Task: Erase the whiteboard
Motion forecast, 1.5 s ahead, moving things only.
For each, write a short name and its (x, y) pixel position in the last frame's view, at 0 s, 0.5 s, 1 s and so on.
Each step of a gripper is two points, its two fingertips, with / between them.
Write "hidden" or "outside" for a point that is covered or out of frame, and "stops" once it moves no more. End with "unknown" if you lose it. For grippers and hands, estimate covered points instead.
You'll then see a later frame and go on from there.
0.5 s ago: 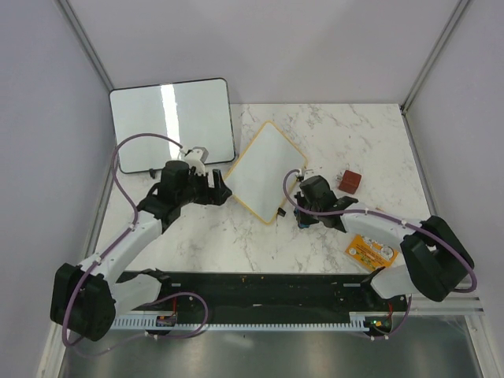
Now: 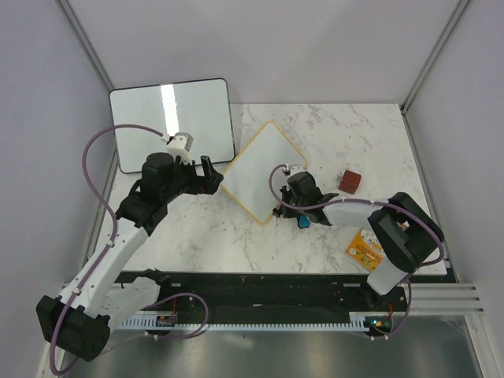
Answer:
yellow-framed whiteboard: (265, 172) (257, 167) (251, 166) (247, 167)
robot's right gripper: (280, 211)/(280, 211) (259, 205)/(259, 205) (247, 207)/(247, 207) (236, 213)/(236, 213)

